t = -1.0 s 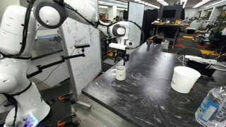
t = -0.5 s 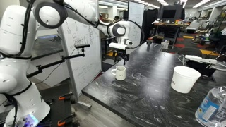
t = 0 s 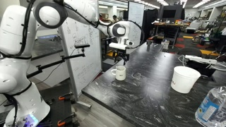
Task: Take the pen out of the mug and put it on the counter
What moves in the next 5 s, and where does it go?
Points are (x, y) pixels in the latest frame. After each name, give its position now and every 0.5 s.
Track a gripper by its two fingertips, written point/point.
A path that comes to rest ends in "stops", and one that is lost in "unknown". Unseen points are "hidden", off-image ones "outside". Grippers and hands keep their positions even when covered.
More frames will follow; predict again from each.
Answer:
gripper: (124, 65)/(116, 62) (124, 65)/(116, 62) (121, 64)/(115, 61) (119, 66)/(115, 62) (121, 67)/(118, 63) (122, 69)/(120, 66) (122, 69)/(120, 66) (122, 69)/(120, 67) (120, 70)/(118, 68) stops

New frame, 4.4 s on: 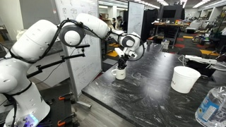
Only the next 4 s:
marker pen with red cap: hidden hidden hidden (120, 67) (118, 68) (116, 69) (116, 73) (120, 80) (121, 85)
gripper: (119, 71)/(118, 69) (119, 70)/(118, 69) (119, 66)/(118, 65) (117, 66)/(116, 65) (116, 68)/(115, 67) (113, 68)/(112, 67) (112, 73)/(112, 72) (115, 80)/(115, 78) (120, 82)/(120, 79)

